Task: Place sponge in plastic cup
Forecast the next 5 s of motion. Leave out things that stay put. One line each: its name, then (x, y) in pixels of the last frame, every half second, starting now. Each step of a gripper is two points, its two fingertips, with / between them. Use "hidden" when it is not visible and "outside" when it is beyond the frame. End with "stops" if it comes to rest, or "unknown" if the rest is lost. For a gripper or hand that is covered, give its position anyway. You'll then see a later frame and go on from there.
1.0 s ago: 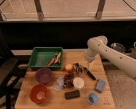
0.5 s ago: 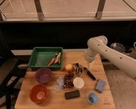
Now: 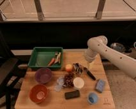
robot's right gripper: (88, 70)/(80, 59) (88, 70)/(80, 59) (88, 70)/(80, 60) (96, 72)/(86, 62) (103, 77)/(94, 67) (105, 81)/(96, 70) (105, 81)/(95, 70) (103, 86)/(94, 76) (105, 88)/(96, 78) (103, 87)/(98, 81) (100, 84)/(100, 84)

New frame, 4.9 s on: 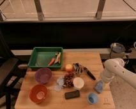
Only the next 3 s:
blue sponge: (99, 86) (99, 85) (99, 84) (98, 88) (95, 92) (93, 96) (93, 97)
robot's right gripper: (100, 85)/(99, 84) (100, 82)/(100, 81) (100, 80)/(99, 79) (99, 83)/(98, 82) (95, 88)/(94, 86) (98, 96)/(90, 86) (99, 97)/(90, 86)

